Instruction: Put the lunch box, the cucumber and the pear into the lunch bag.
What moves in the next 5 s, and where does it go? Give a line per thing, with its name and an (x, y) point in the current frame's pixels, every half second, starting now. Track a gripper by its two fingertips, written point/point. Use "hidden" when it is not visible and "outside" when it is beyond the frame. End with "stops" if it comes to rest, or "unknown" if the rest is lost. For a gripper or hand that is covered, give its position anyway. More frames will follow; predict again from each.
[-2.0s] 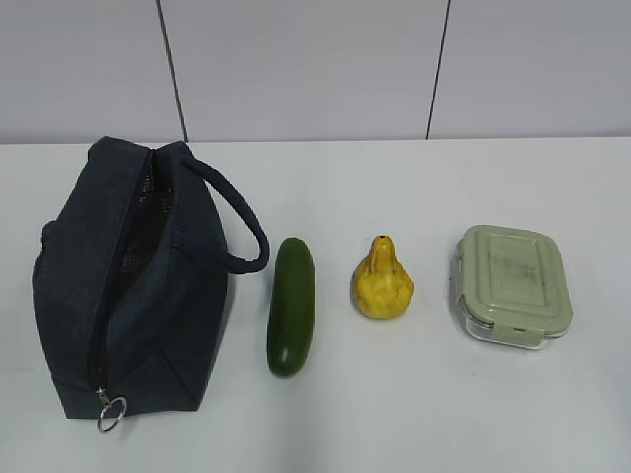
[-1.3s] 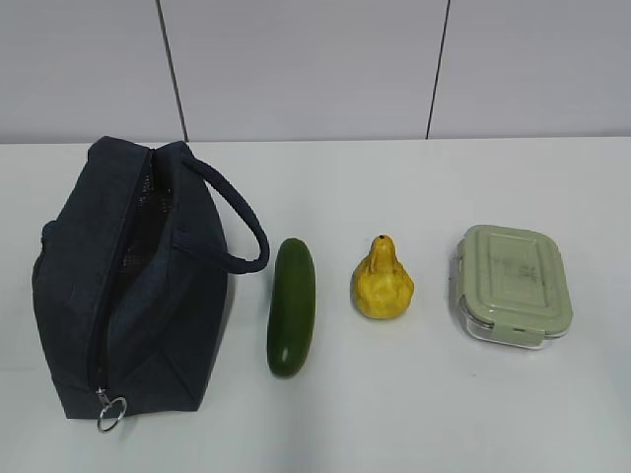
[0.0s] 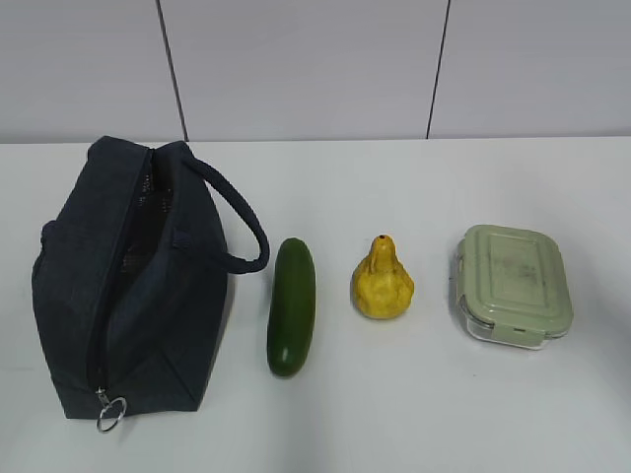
robot's right gripper: outside (573, 155)/(617, 153) (411, 154)/(438, 168) (424, 149)/(451, 157) (552, 163)/(588, 173) (560, 208)/(610, 221) (553, 287)/(603, 301) (565, 273)/(607, 296) (550, 264)/(582, 286) (543, 286)/(574, 310) (532, 284)/(561, 309)

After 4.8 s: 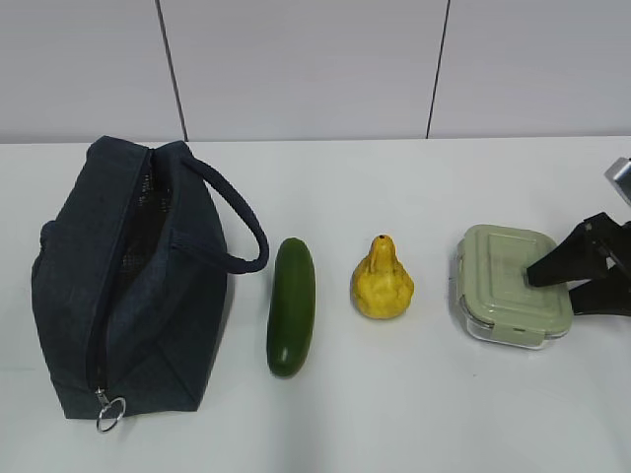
robot's left gripper: outside outside outside outside outside outside outside outside outside outside (15, 216)/(40, 209)
robot's right gripper: (536, 283)/(566, 308) (530, 278)/(558, 303) (530, 278)/(554, 301) stops

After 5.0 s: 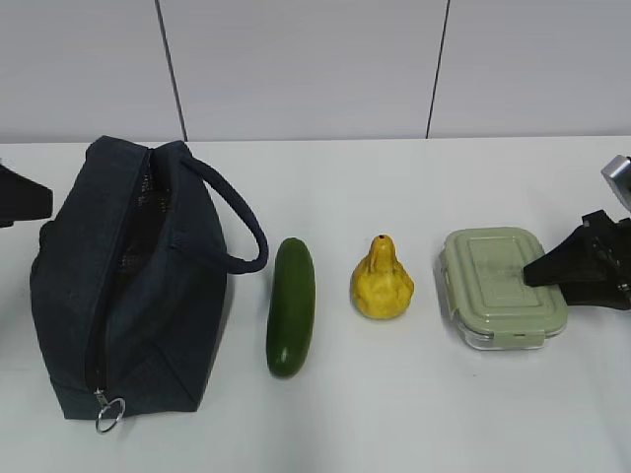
green-lidded lunch box: (503, 288) (503, 288) (503, 288) (503, 288) (503, 288) (502, 288) (502, 289) (499, 285) (496, 280) (495, 274) (496, 266)
navy lunch bag: (134, 281) (134, 281) (136, 282) (136, 283) (138, 269) (141, 252) (143, 236) (148, 240) (158, 251) (186, 264) (186, 269)
robot's left gripper: (21, 213)/(46, 206) (84, 216)/(107, 209) (104, 233)/(120, 230) (95, 231)/(118, 227) (78, 238)/(99, 236) (77, 237)/(89, 236) (92, 175)/(93, 175) (96, 161)/(97, 160) (103, 168)/(105, 168) (135, 182)/(137, 182) (142, 193)/(144, 192)
robot's right gripper: (533, 281)/(550, 298) (533, 281)/(550, 298) (533, 281)/(550, 298) (533, 281)/(550, 298) (532, 282)/(550, 299) (532, 282)/(550, 299) (532, 282)/(549, 299) (528, 275)/(544, 293) (526, 269)/(542, 289) (525, 264)/(540, 284) (526, 253)/(541, 273)

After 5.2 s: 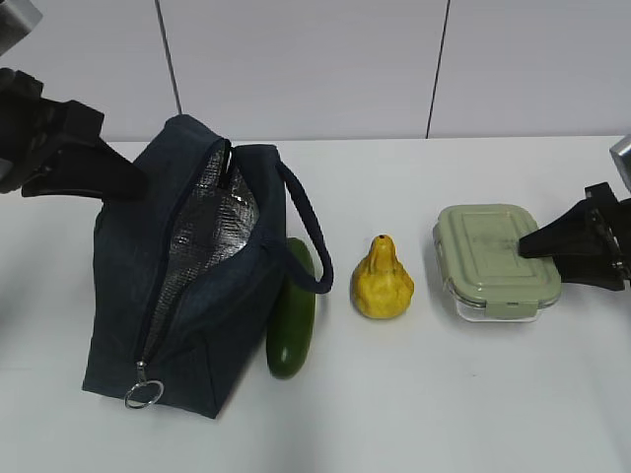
green-lidded lunch box: (496, 262) (498, 236) (478, 208) (442, 166) (363, 122) (278, 146) (270, 132) (263, 155) (268, 182) (259, 193) (249, 216)
navy lunch bag: (187, 268) (187, 266) (187, 266) (187, 266) (187, 266) (190, 264) (185, 256) (178, 249) (179, 238) (209, 236) (219, 245)
robot's left gripper: (142, 191)/(143, 191) (142, 189)/(143, 189) (142, 189)/(143, 188) (142, 189)/(143, 188) (141, 188)/(143, 187) (142, 183)/(144, 182) (146, 177)/(147, 177) (153, 160)/(154, 159) (161, 137)/(162, 136) (173, 132)/(175, 131) (190, 140)/(191, 138)
robot's right gripper: (526, 253)/(541, 273) (530, 228)/(544, 249) (512, 200)/(527, 222) (470, 145)/(484, 167) (396, 88)/(411, 111) (310, 113)/(329, 135) (301, 100)/(325, 118) (283, 128)/(308, 144) (291, 155)/(318, 166) (283, 161)/(309, 174) (259, 184)/(288, 190)

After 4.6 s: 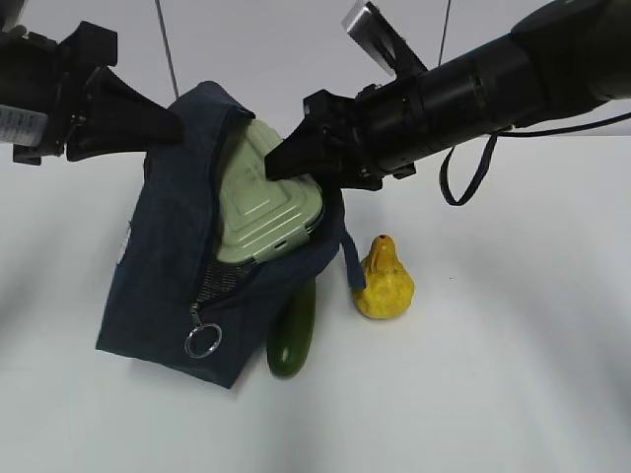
green-lidded lunch box: (254, 195) (247, 224) (240, 252) (232, 275) (228, 285) stops
yellow pear: (383, 281) (383, 281) (383, 281) (385, 281) (387, 281) (388, 281) (388, 281) (388, 281) (389, 277) (391, 274) (392, 271)
green cucumber: (291, 306) (295, 308) (300, 309) (311, 312) stops
navy lunch bag: (219, 236) (219, 248) (219, 259) (215, 262) stops
robot's left gripper: (181, 138)/(182, 137) (191, 141)/(192, 140) (202, 158)/(203, 156) (201, 158)/(202, 157) (196, 160)/(198, 159) stops
robot's right gripper: (272, 166)/(298, 177) (253, 198)/(282, 203) (252, 226)/(281, 229) (248, 226)/(286, 227) (296, 202)/(330, 190) (368, 216)/(392, 199) (377, 245)/(400, 229) (374, 263)/(397, 248) (369, 258)/(391, 244) (366, 260)/(396, 242) (376, 257)/(408, 237)

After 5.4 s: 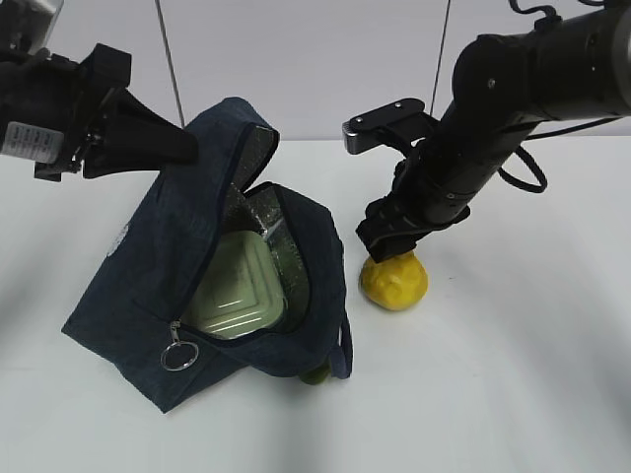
green-lidded lunch box: (227, 286) (227, 286) (227, 286) (227, 286) (227, 286) (227, 286) (227, 287) (227, 293) (225, 299) (209, 298) (198, 296)
yellow pear: (393, 274) (390, 281) (388, 283) (388, 282) (386, 251) (361, 198) (295, 195) (260, 223) (246, 247) (216, 247) (202, 248)
navy lunch bag: (212, 263) (212, 263) (212, 263) (212, 263) (212, 263) (212, 263) (213, 264) (212, 266) (211, 269) (186, 270) (170, 273)
robot's left gripper: (196, 158)/(197, 157) (195, 158)/(197, 157) (195, 158)/(197, 157) (195, 158)/(197, 157) (195, 158)/(197, 157) (195, 159)/(196, 158) (195, 160)/(196, 159) (199, 167)/(200, 166) (197, 170)/(198, 169) (143, 180)/(144, 180) (119, 196)/(120, 196)
robot's right gripper: (376, 261)/(409, 242) (379, 263)/(413, 245) (370, 257)/(403, 239) (371, 269)/(394, 257) (375, 250)/(394, 240) (364, 164)/(387, 156) (293, 168)/(314, 164) (263, 206)/(284, 204) (249, 194)/(282, 191) (315, 198)/(347, 189) (330, 213)/(365, 207)

